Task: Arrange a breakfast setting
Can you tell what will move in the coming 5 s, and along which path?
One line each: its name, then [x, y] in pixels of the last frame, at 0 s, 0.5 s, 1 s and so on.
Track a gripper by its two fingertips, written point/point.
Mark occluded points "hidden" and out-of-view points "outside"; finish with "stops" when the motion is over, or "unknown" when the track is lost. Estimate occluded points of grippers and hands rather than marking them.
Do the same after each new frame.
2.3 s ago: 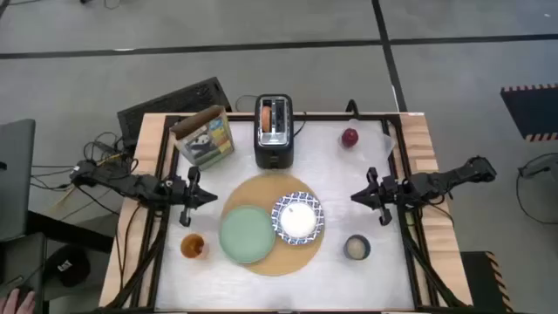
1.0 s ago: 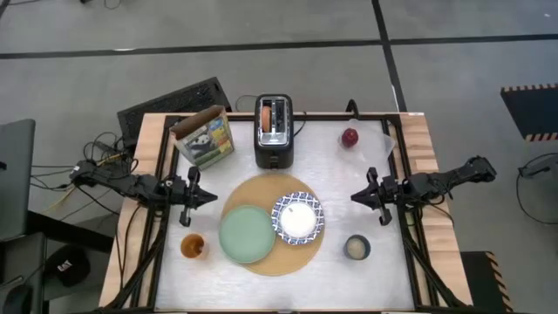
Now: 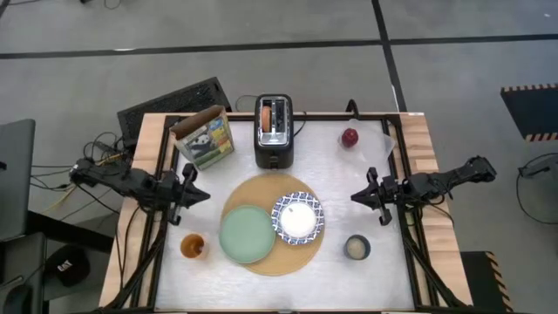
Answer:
panda cereal box: [203, 138] [203, 138] [203, 138] [203, 138] [203, 138] [203, 138] [204, 137] [215, 136] [225, 132] [226, 132] [221, 133]
robot's left gripper: [210, 196]/[210, 196] [182, 136]/[183, 138] [167, 126]/[179, 138] [168, 125]/[182, 136] [168, 134]/[182, 144] [169, 136]/[184, 146] [174, 133]/[189, 144] [189, 131]/[200, 143] [203, 133]/[208, 141] [206, 137]/[206, 137] [198, 136]/[198, 136]

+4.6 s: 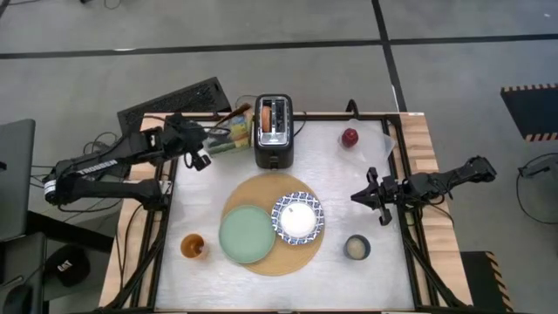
panda cereal box: [226, 132] [220, 133] [226, 155] [237, 163] [250, 169] [262, 173] [264, 173] [266, 173] [274, 169] [283, 166] [291, 162]
robot's left gripper: [204, 136]/[204, 136] [197, 138]/[197, 138] [202, 154]/[202, 154] [209, 160]/[209, 160] [223, 164]/[223, 164] [231, 166]/[231, 166] [234, 165]/[234, 166] [222, 160]/[223, 173] [234, 162]/[236, 176] [249, 166]/[251, 179] [267, 166]/[266, 188]
robot's right gripper: [351, 199]/[351, 197] [351, 199]/[351, 197] [354, 192]/[354, 190] [344, 195]/[342, 182] [316, 187]/[319, 167] [281, 189]/[283, 168] [274, 182]/[274, 178] [282, 175]/[282, 175] [299, 166]/[299, 166] [301, 164]/[301, 164] [295, 166]/[295, 166]

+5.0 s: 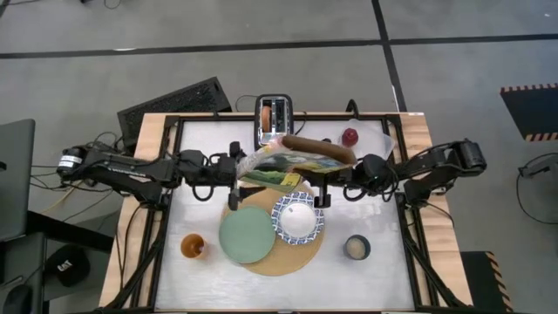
panda cereal box: [291, 162] [290, 159] [282, 158] [273, 163] [265, 169] [263, 172] [263, 173] [266, 169] [266, 170] [263, 180] [262, 194]
robot's left gripper: [267, 166]/[266, 188] [268, 164]/[268, 184] [261, 166]/[262, 178] [235, 170]/[235, 181] [236, 175]/[236, 185] [237, 175]/[237, 186] [237, 176]/[237, 187] [237, 174]/[237, 185] [236, 171]/[236, 182] [229, 184]/[227, 194] [224, 194]/[222, 204]
robot's right gripper: [295, 166]/[295, 166] [293, 163]/[293, 163] [290, 169]/[290, 161] [309, 183]/[309, 167] [312, 190]/[312, 174] [311, 182]/[312, 166] [304, 181]/[305, 168] [306, 181]/[306, 180] [310, 188]/[309, 187] [326, 205]/[324, 194] [336, 212]/[335, 202]

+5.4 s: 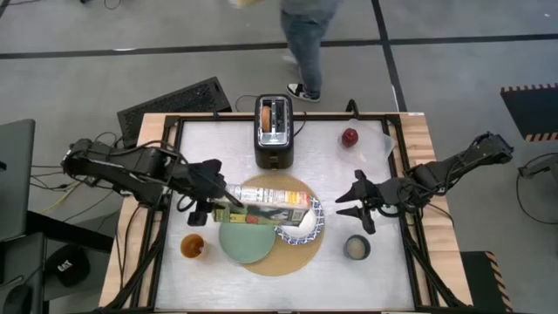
panda cereal box: [262, 205] [263, 204] [264, 203] [265, 201] [264, 200] [263, 201] [262, 200] [261, 199] [255, 197] [248, 191] [249, 189]
robot's right gripper: [337, 213]/[336, 202] [337, 213]/[336, 202] [337, 213]/[336, 202] [337, 213]/[336, 202] [337, 213]/[336, 202] [337, 213]/[336, 202] [337, 212]/[336, 202] [337, 212]/[337, 202] [337, 212]/[337, 201] [333, 209]/[332, 199] [320, 207]/[320, 197]

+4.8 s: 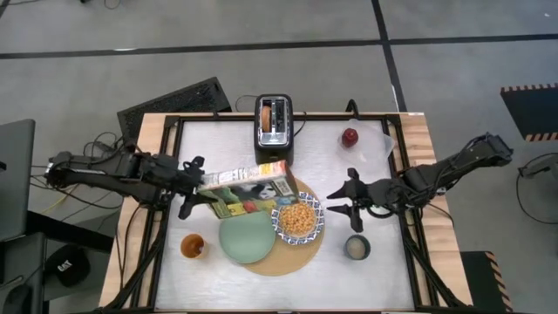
panda cereal box: [248, 189] [249, 188] [251, 179] [251, 170] [245, 162] [238, 153] [229, 144] [217, 134] [206, 123] [206, 131] [206, 140]
robot's left gripper: [220, 191]/[218, 200] [221, 191]/[219, 200] [227, 184]/[225, 194] [227, 176]/[226, 186] [228, 176]/[227, 187] [220, 170]/[220, 189] [210, 162]/[214, 178] [216, 176]/[217, 193] stops
robot's right gripper: [327, 209]/[327, 198] [315, 203]/[316, 193] [301, 195]/[303, 178] [285, 187]/[288, 167] [272, 178]/[273, 173] [262, 169]/[262, 166] [257, 142]/[258, 138] [236, 117]/[238, 114] [218, 126]/[219, 123] [218, 136]/[219, 133] [215, 141]/[220, 131]

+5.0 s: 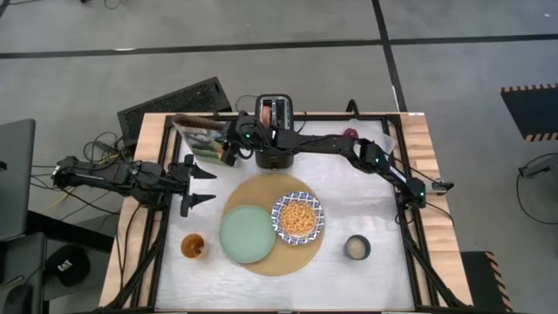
slice of toast: [266, 120] [266, 120] [266, 120] hidden hidden hidden hidden hidden hidden hidden [286, 116]
robot's left gripper: [217, 178]/[216, 196] [217, 178]/[216, 196] [217, 178]/[216, 196] [217, 178]/[216, 196] [221, 175]/[223, 191] stops
robot's right gripper: [215, 141]/[220, 131] [214, 140]/[220, 128] [216, 134]/[222, 121] [218, 132]/[224, 119] [262, 120]/[272, 110] [260, 121]/[271, 114] [262, 118]/[272, 112] [264, 119]/[268, 116] [264, 112]/[267, 109] [276, 107]/[279, 105] [289, 139]/[292, 135]

